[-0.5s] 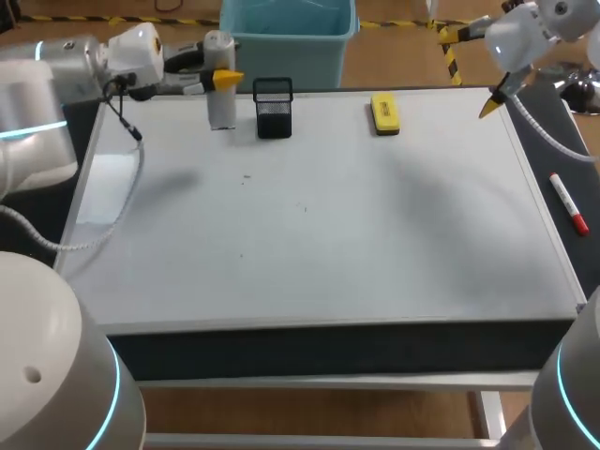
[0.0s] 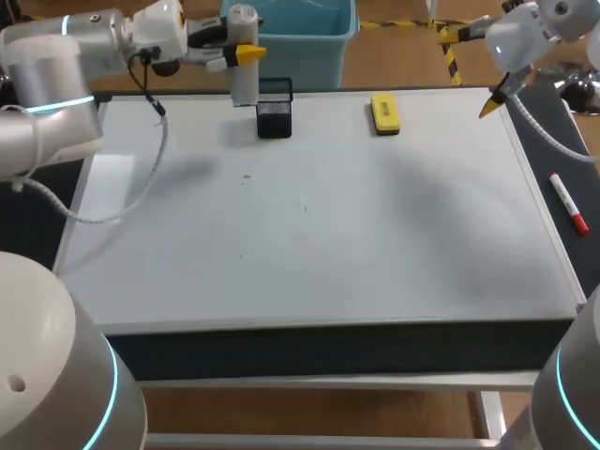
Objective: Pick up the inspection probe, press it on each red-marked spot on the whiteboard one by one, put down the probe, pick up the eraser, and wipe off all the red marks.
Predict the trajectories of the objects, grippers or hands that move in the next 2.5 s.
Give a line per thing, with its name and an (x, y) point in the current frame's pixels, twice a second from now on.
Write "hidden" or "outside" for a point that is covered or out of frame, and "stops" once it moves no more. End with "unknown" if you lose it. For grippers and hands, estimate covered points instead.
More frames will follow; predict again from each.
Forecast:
grey cylindrical inspection probe: (244, 55) (262, 41) (268, 42) (271, 46) (273, 59) (275, 67)
robot's left gripper: (256, 34) (274, 21) (279, 17) (282, 26) (283, 38) (288, 54)

